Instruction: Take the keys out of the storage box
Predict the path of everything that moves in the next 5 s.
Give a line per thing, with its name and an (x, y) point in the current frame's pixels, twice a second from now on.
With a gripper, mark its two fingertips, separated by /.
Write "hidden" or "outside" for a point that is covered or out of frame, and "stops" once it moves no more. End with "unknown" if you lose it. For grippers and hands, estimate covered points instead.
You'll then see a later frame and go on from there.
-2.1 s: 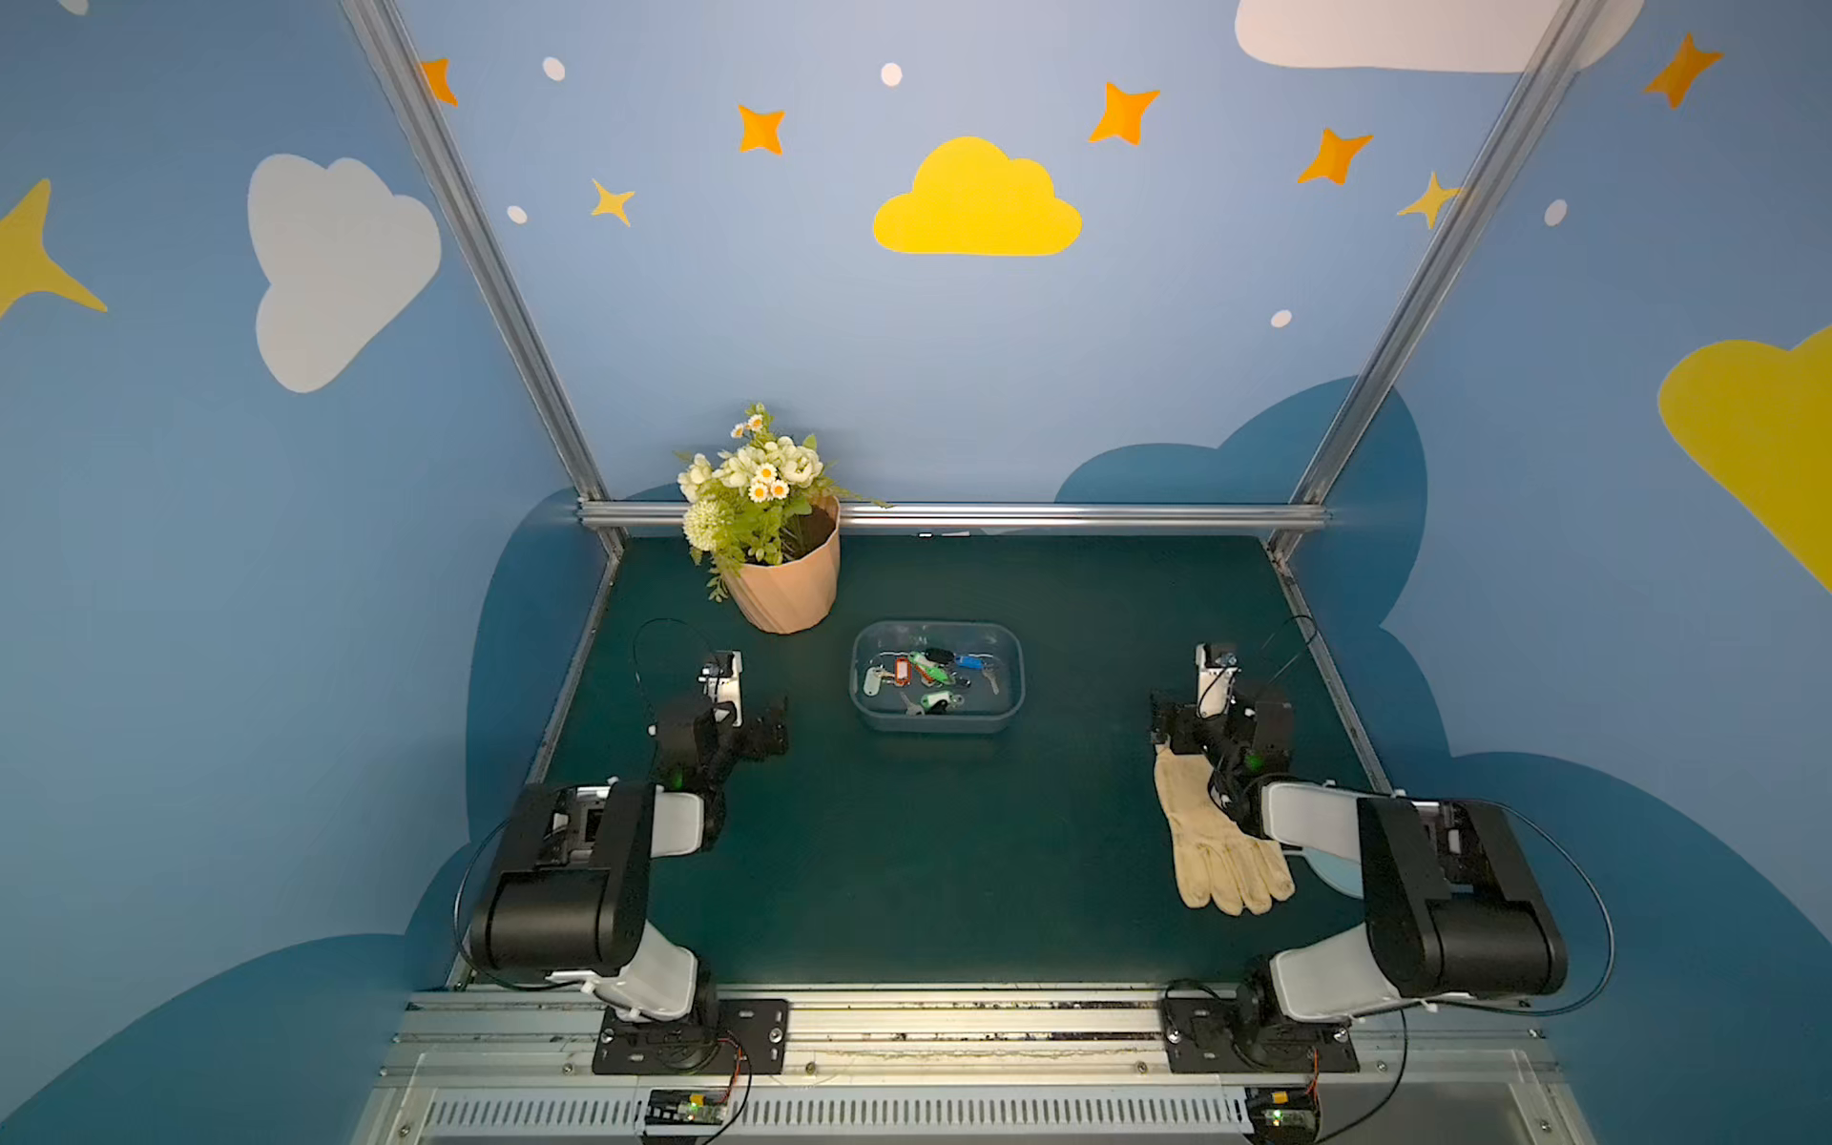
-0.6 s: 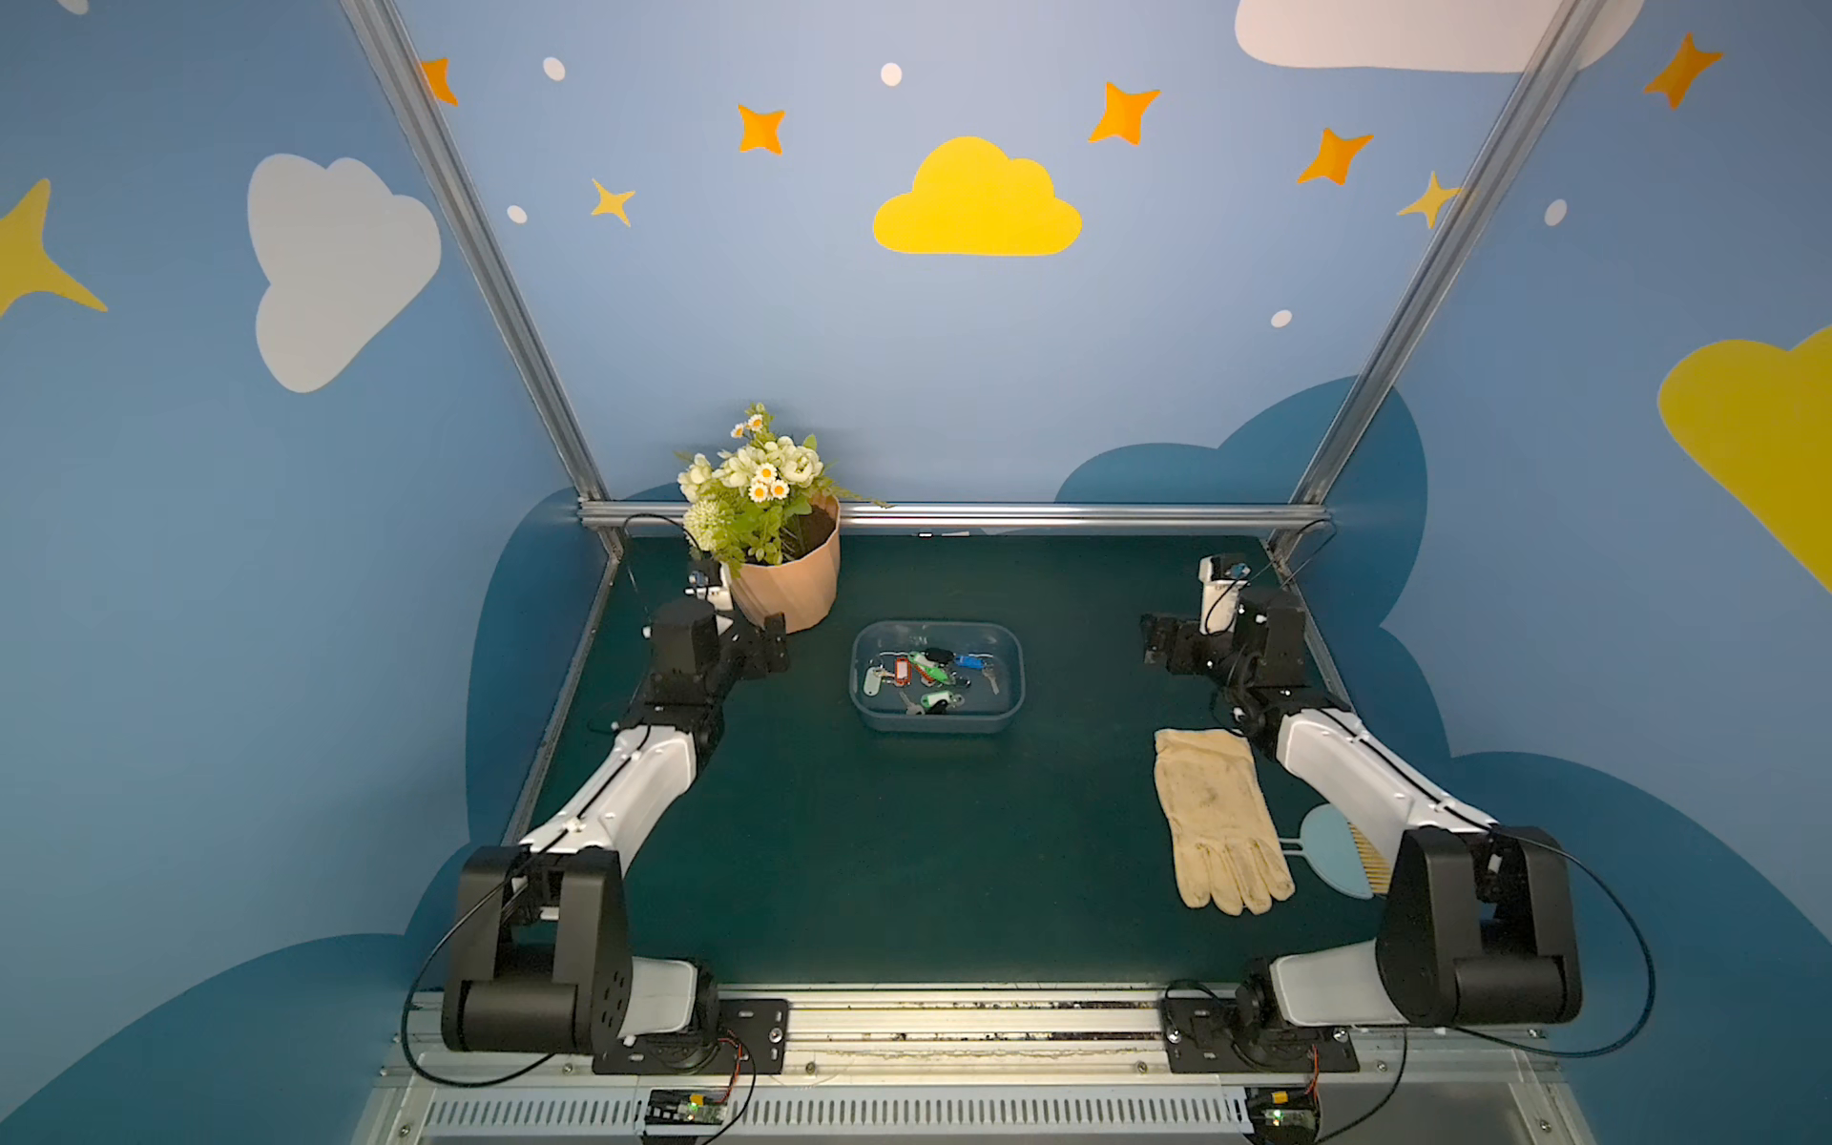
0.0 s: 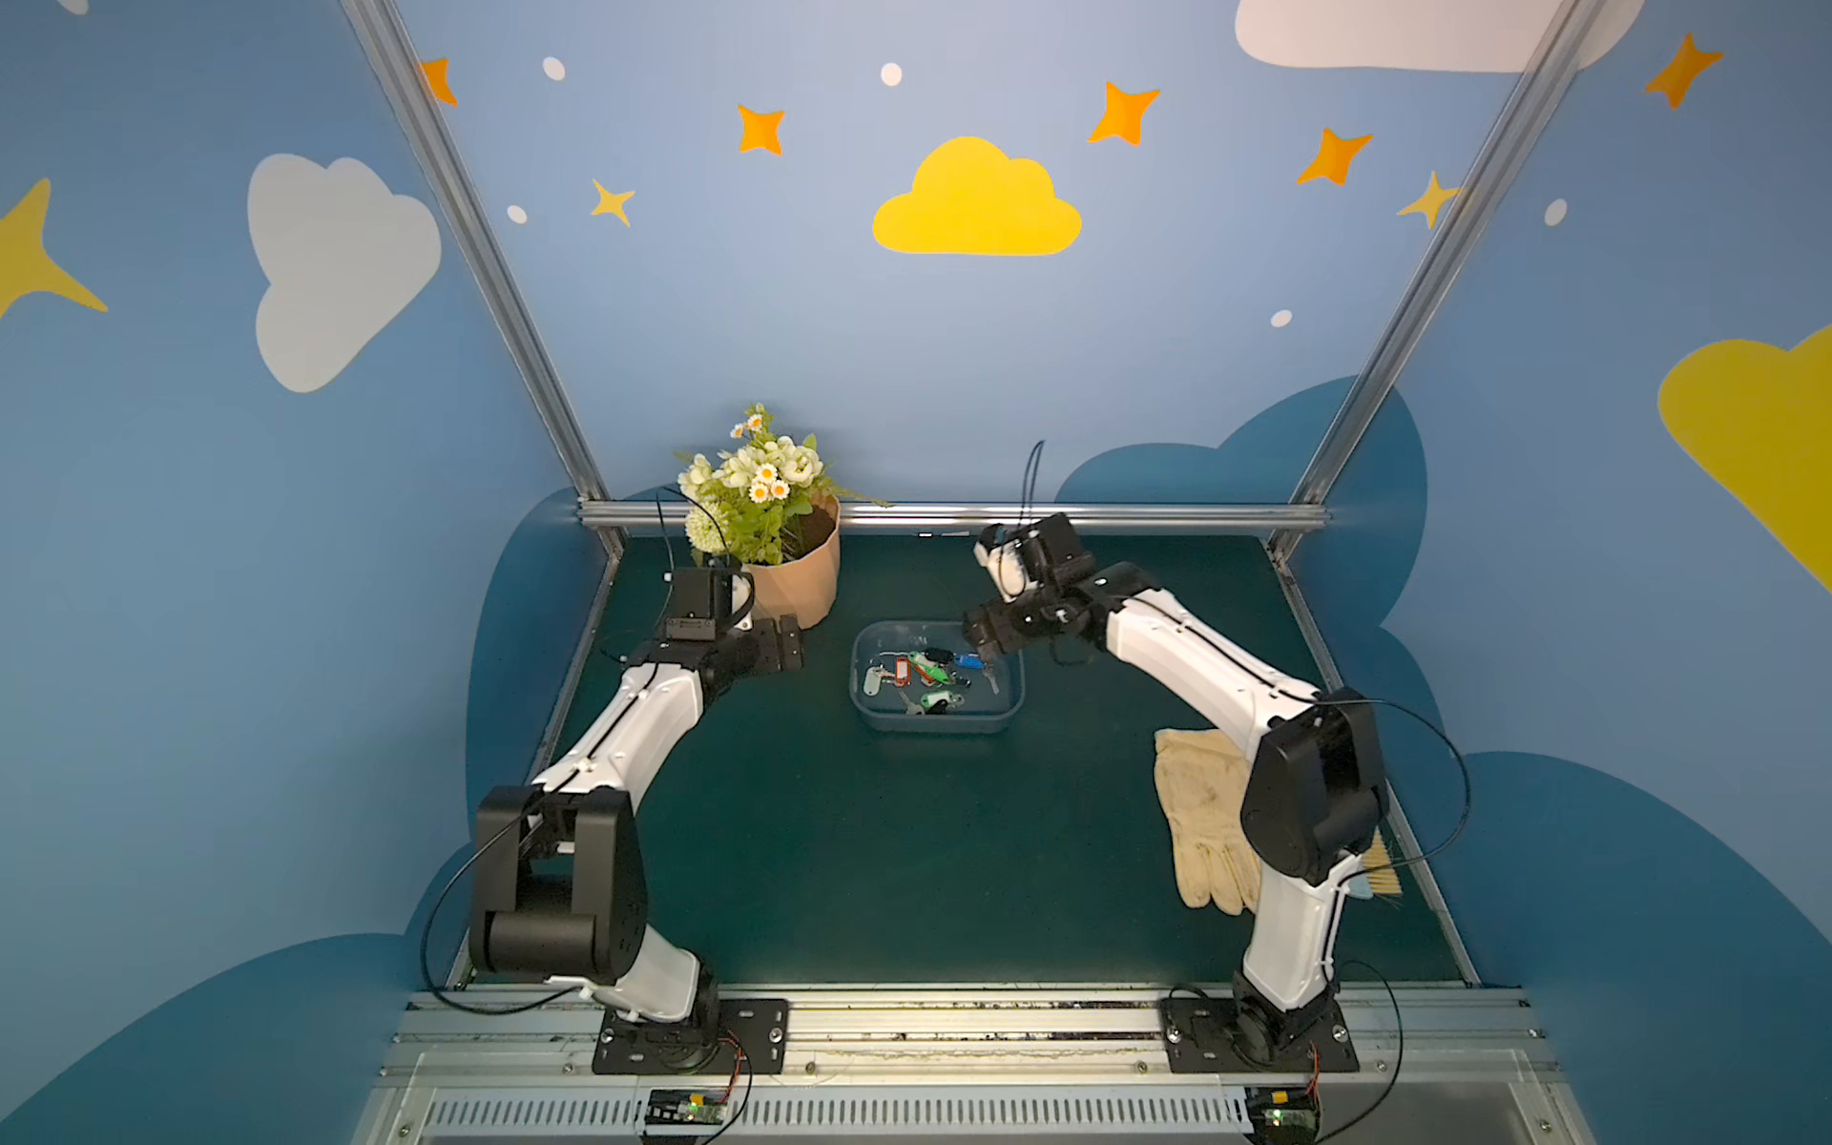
key with blue tag: (979, 667) hidden hidden hidden (973, 673) (972, 673) (967, 673) (967, 673) (969, 672) (977, 669) (999, 712)
left gripper: (799, 624)/(801, 664) (802, 643)/(805, 683) (804, 650)/(807, 693) (805, 649)/(807, 692) (808, 646)/(808, 689) (810, 645)/(811, 687) (810, 646)/(813, 687) (813, 641)/(813, 684) (813, 639)/(813, 682) (818, 636)/(817, 678) (842, 623)/(837, 662)
right gripper: (976, 653)/(962, 618) (952, 701)/(933, 673) (976, 684)/(962, 661) (970, 680)/(957, 661) (970, 677)/(958, 662) (969, 679)/(957, 662) (975, 671)/(959, 651) (967, 681)/(957, 668) (966, 676)/(961, 667) (976, 662)/(970, 653) (997, 701)/(991, 693)

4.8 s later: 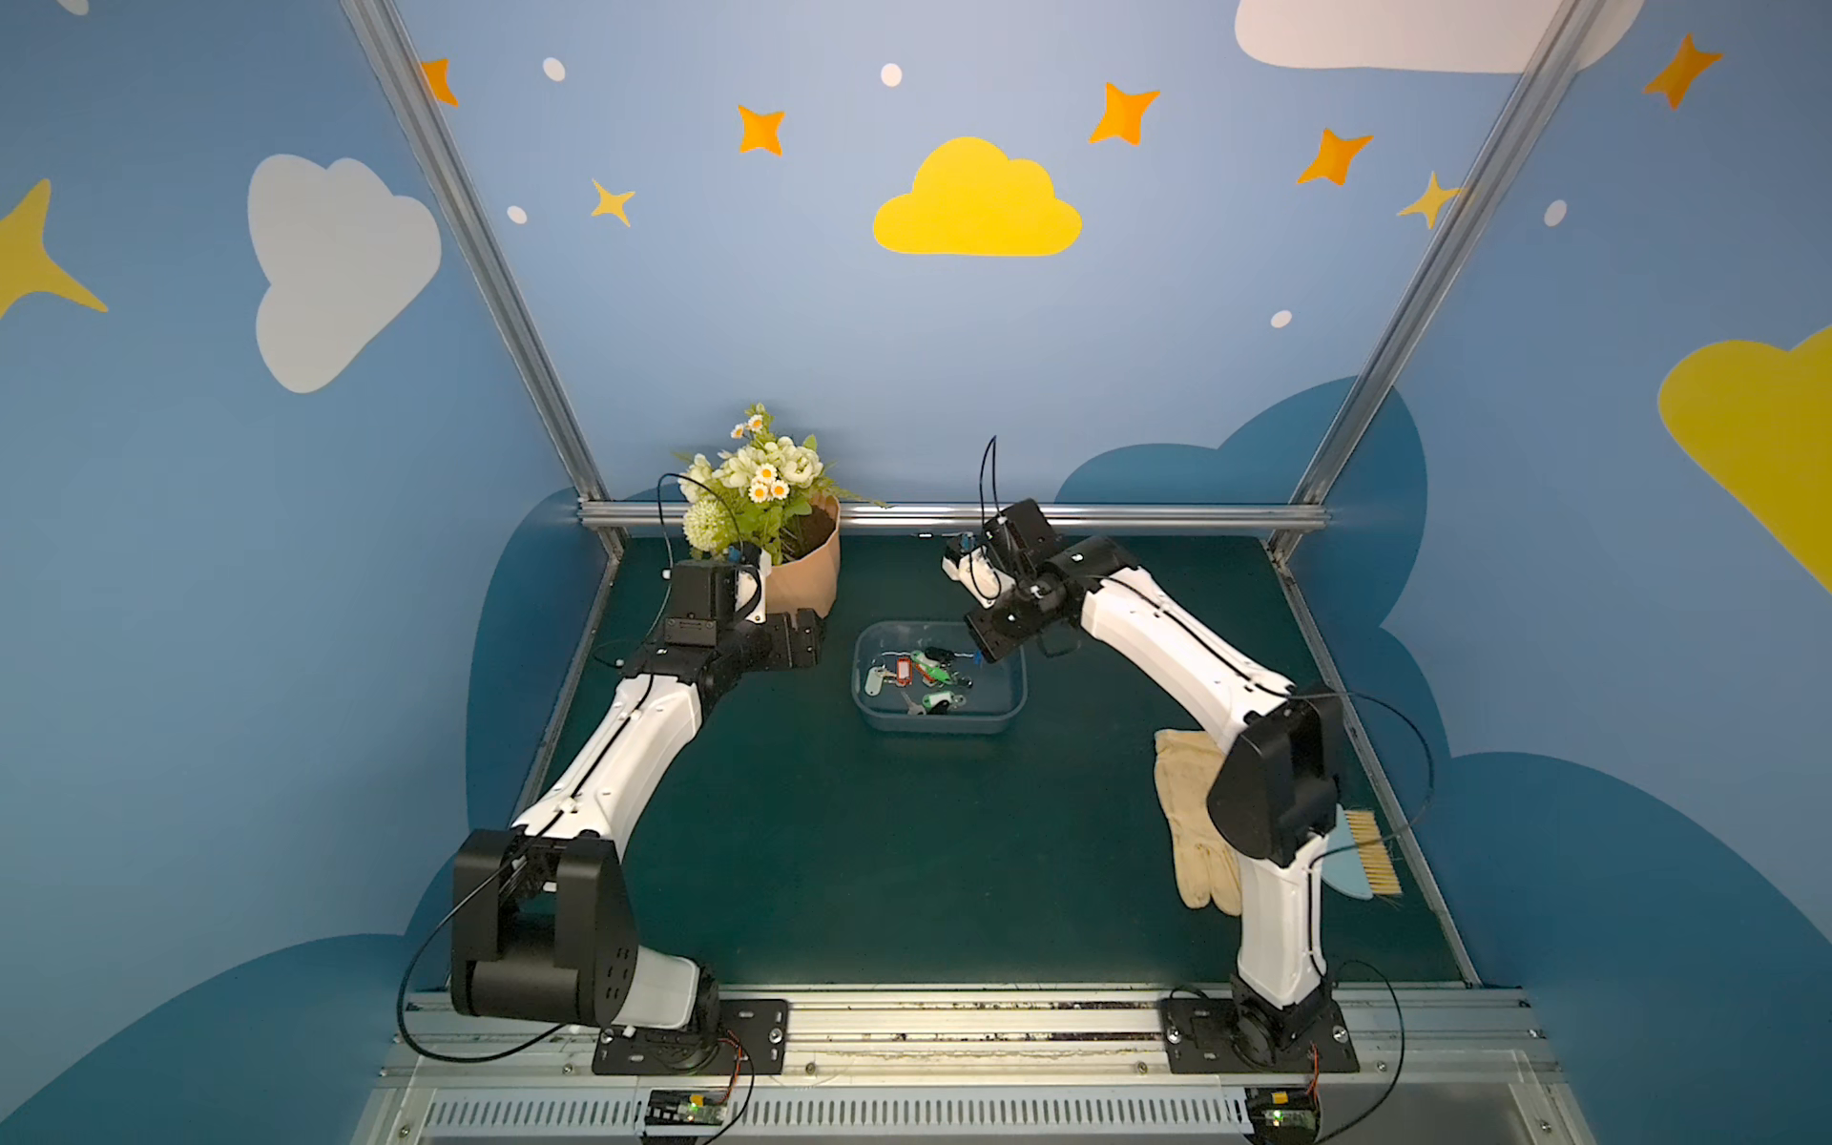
key with blue tag: (988, 667) (1016, 779) (1010, 799) (998, 799) hidden hidden hidden (990, 770) stops
left gripper: (824, 621)/(821, 661) (867, 626)/(860, 664) (901, 638)/(888, 676) (921, 637)/(905, 674) (925, 633)/(907, 670) (918, 633)/(901, 670) (917, 628)/(899, 665) (938, 635)/(920, 666) (960, 658)/(940, 680) stops
right gripper: (985, 656)/(979, 647) (1016, 770)/(1010, 761) (1010, 793)/(1002, 784) (1014, 788)/(999, 771) (1009, 824)/(985, 801) (999, 817)/(974, 790) (1005, 795)/(980, 763) (1045, 745)/(1025, 706) (1076, 688)/(1063, 648) stops

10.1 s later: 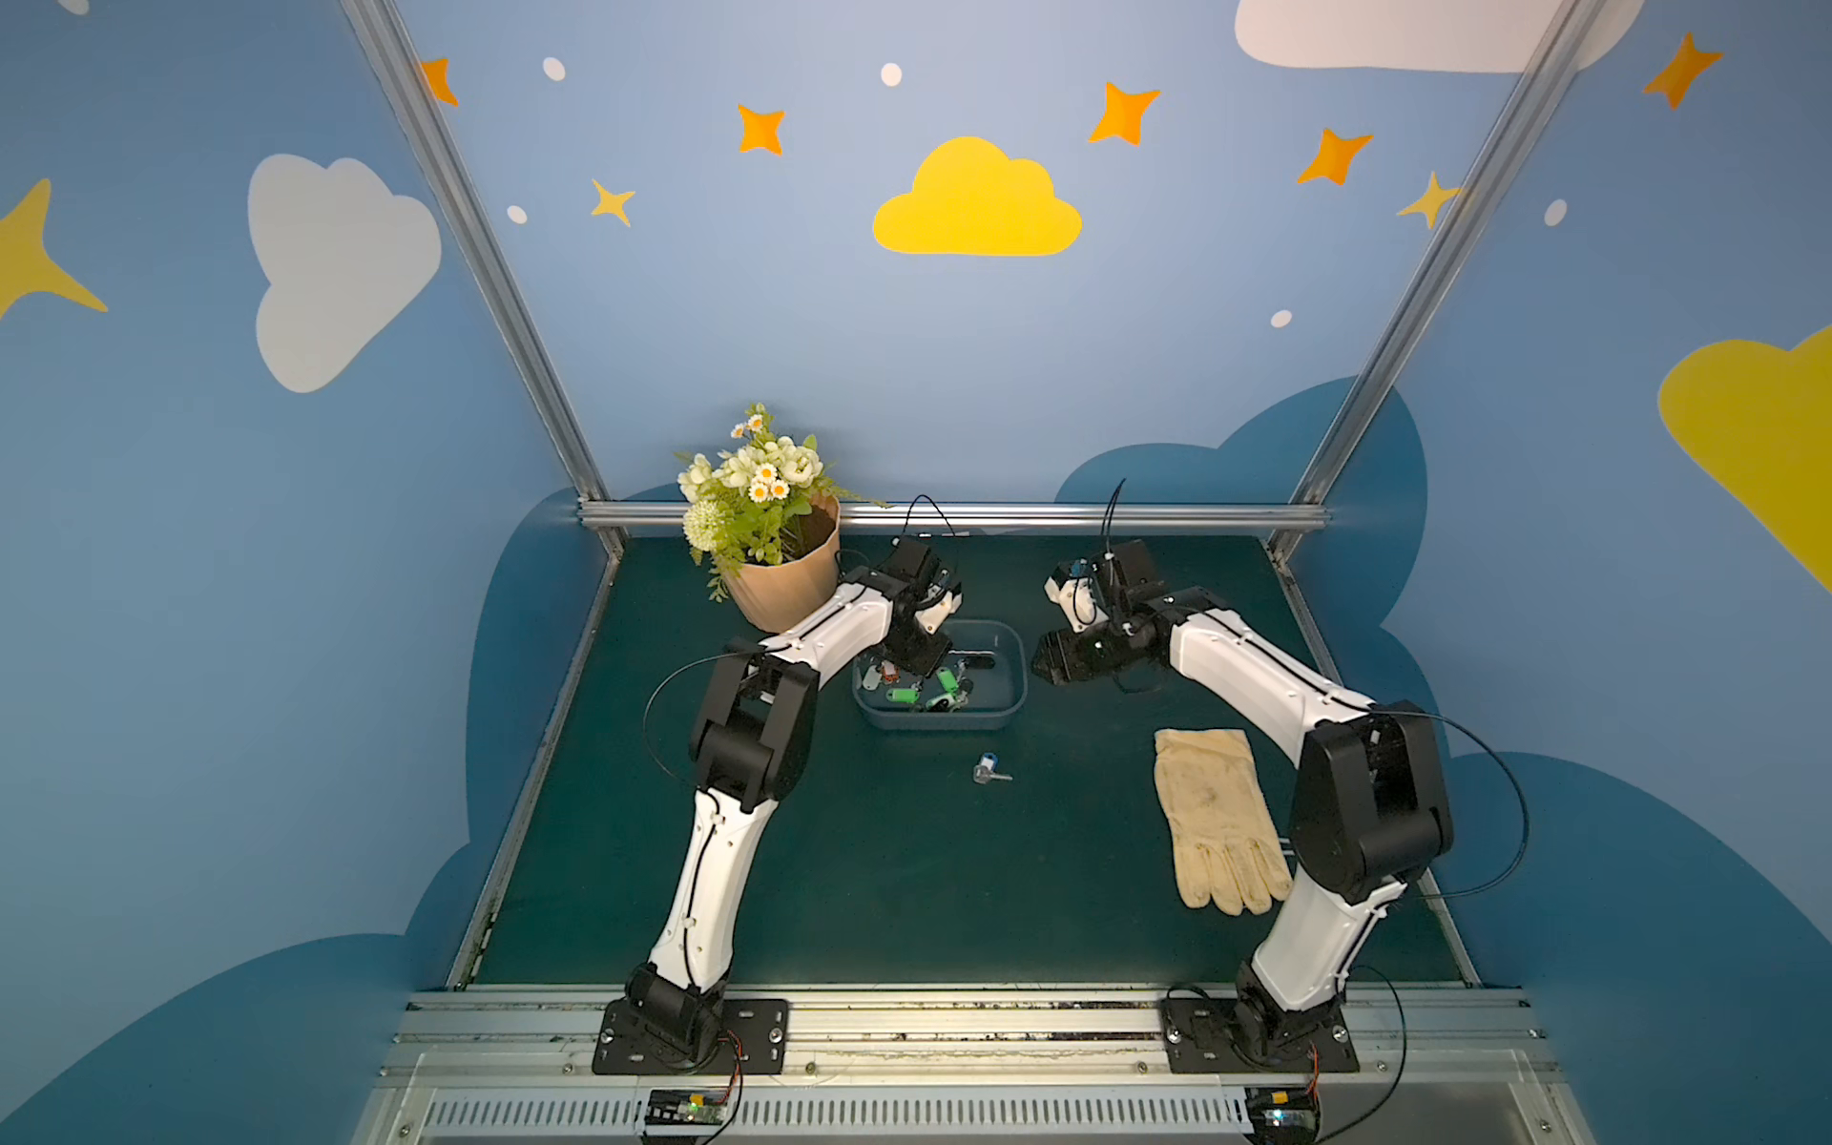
key with red tag: (913, 673) (920, 669) (933, 664) (925, 790) hidden (939, 776) hidden (933, 773) stops
left gripper: (930, 673)/(922, 678) (931, 665)/(922, 671) (922, 656)/(913, 664) (908, 785)/(902, 794) (926, 803)/(917, 815) (949, 772)/(936, 798) (915, 745)/(906, 789) (853, 735)/(847, 789) stops
right gripper: (1045, 684)/(1030, 650) (1042, 684)/(1027, 649) (1033, 681)/(1016, 647) (1017, 692)/(1000, 660) (1031, 738)/(1016, 697) (1033, 732)/(1017, 690) (1002, 708)/(983, 673) (965, 691)/(948, 663) stops

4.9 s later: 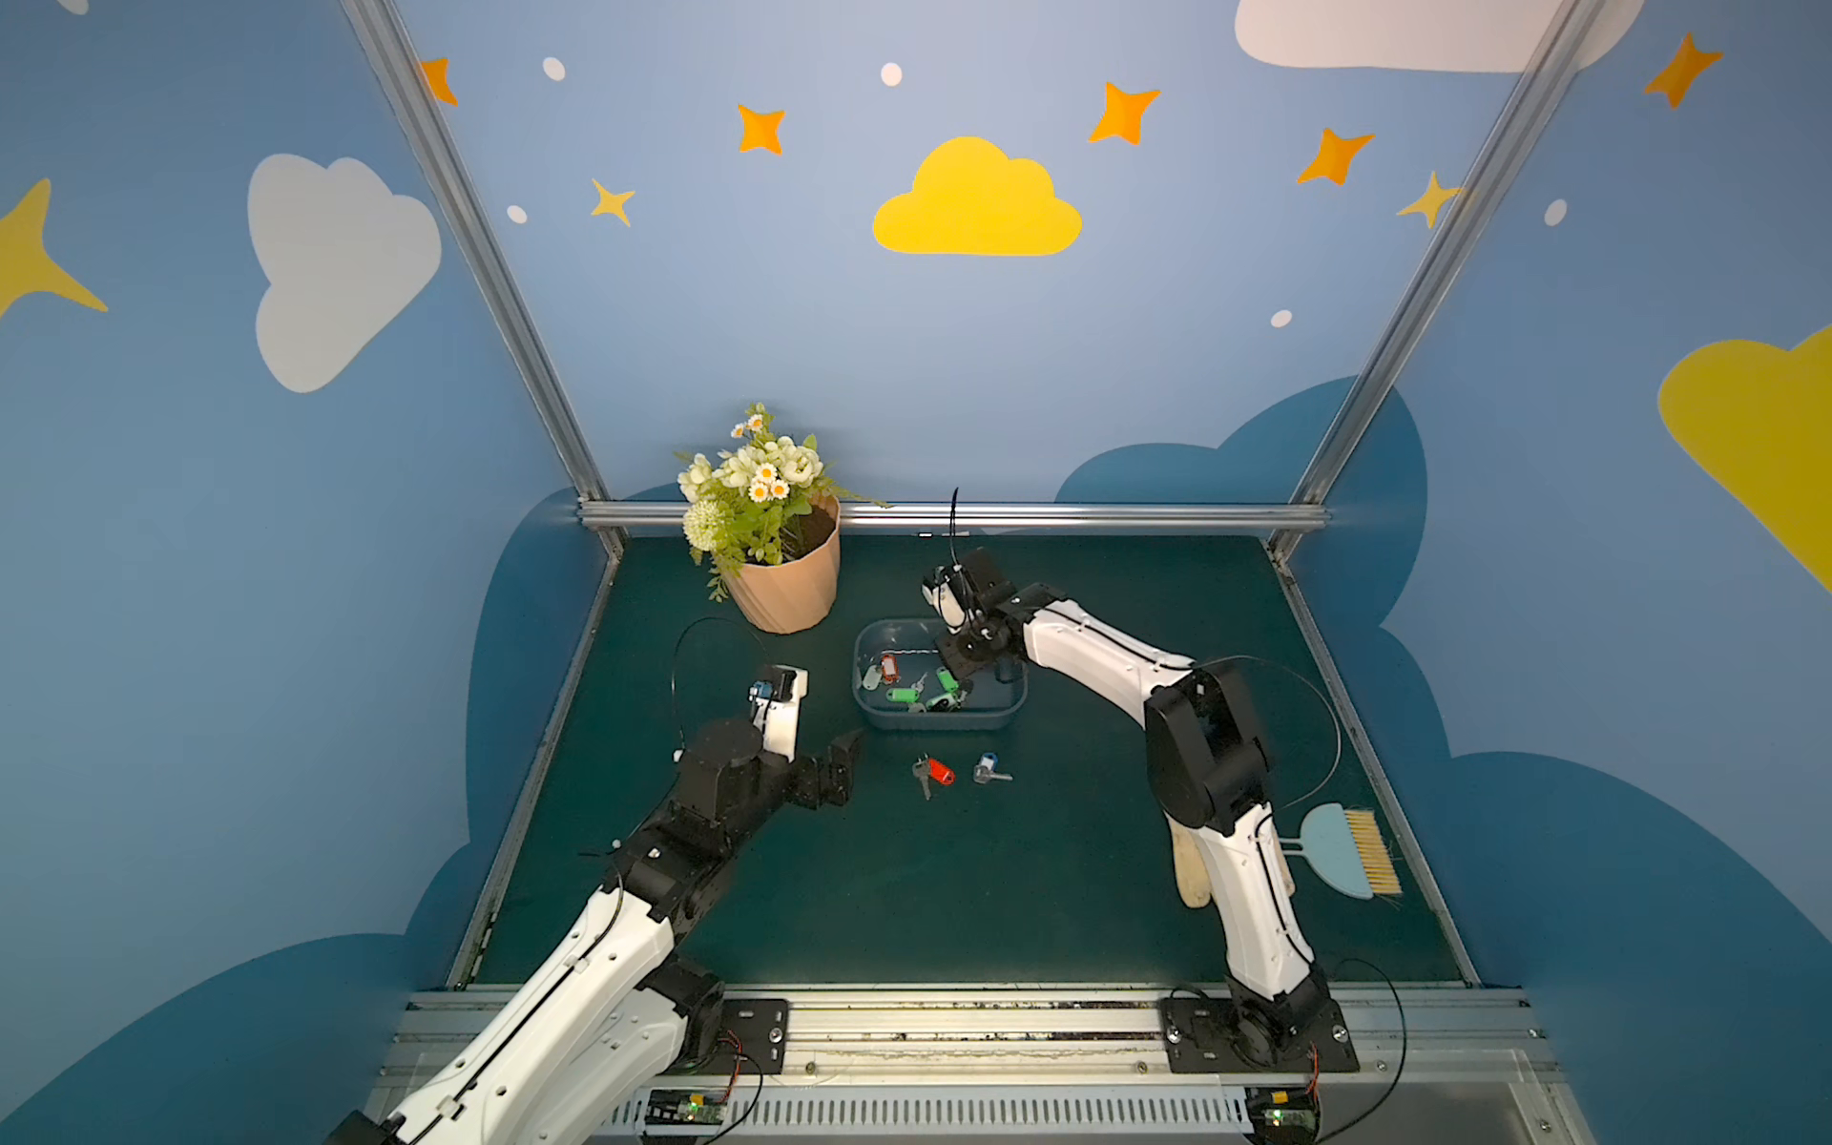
key with black tag: hidden hidden hidden (930, 680) (887, 748) (870, 779) stops
left gripper: (859, 739)/(847, 799) (859, 739)/(847, 799) (859, 739)/(847, 799) (853, 732)/(841, 793) (820, 716)/(819, 770) (811, 714)/(814, 763) (820, 707)/(823, 756) (851, 675)/(852, 716) (873, 658)/(872, 688) stops
right gripper: (959, 678)/(939, 653) (954, 678)/(941, 662) (952, 675)/(943, 664) (943, 681)/(935, 670) (905, 757)/(897, 745) (888, 789)/(874, 770) (908, 780)/(887, 752) (971, 747)/(948, 712) (1005, 730)/(982, 693) stops

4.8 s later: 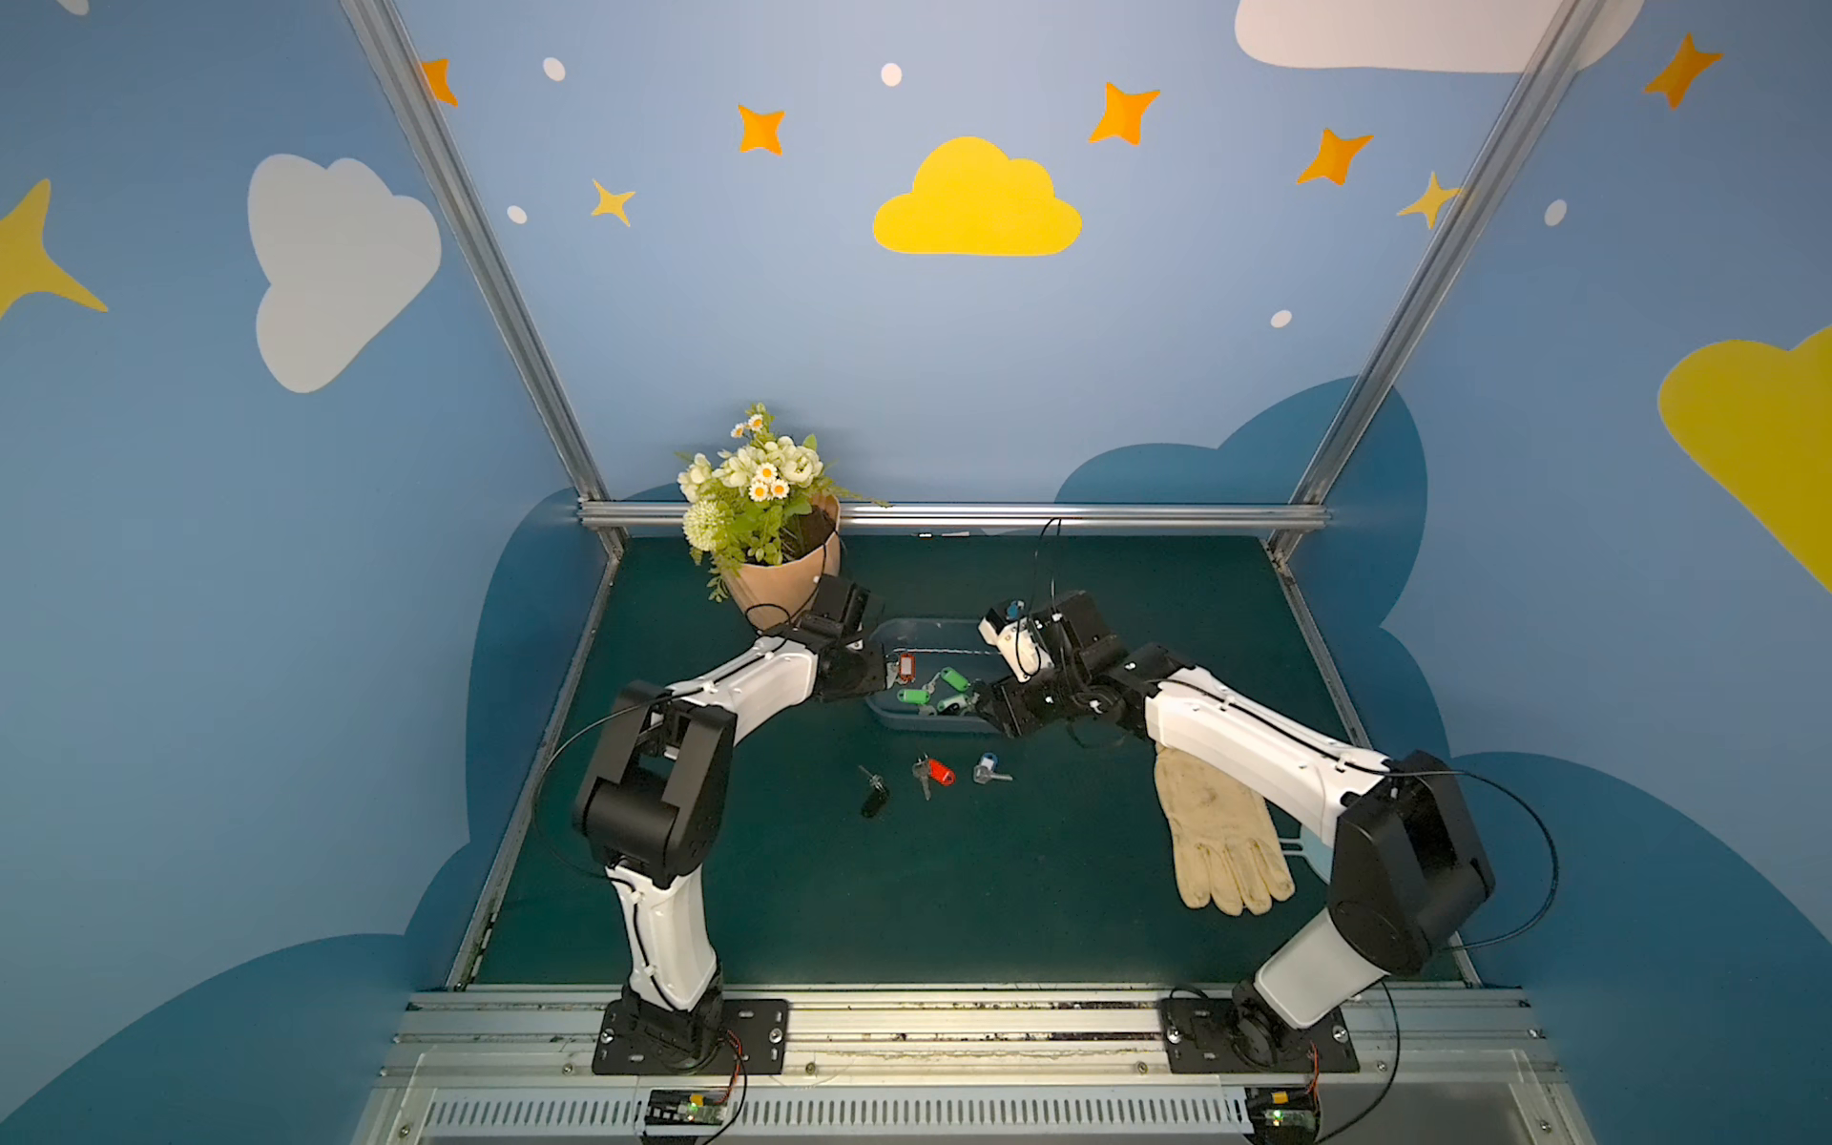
key with green tag: (959, 681) hidden hidden hidden hidden (959, 693) hidden hidden (1006, 840) stops
key with pink tag: (905, 667) (906, 676) (907, 685) (910, 689) (910, 691) (910, 694) stops
right gripper: (999, 736)/(976, 698) (981, 718)/(961, 684) (964, 701)/(947, 670) (957, 704)/(940, 677) (956, 698)/(944, 680) (963, 696)/(954, 685) (989, 730)/(981, 718) (1016, 800)/(1008, 788) (1020, 854)/(1009, 838) (1018, 844)/(999, 817) (1029, 790)/(1008, 754)

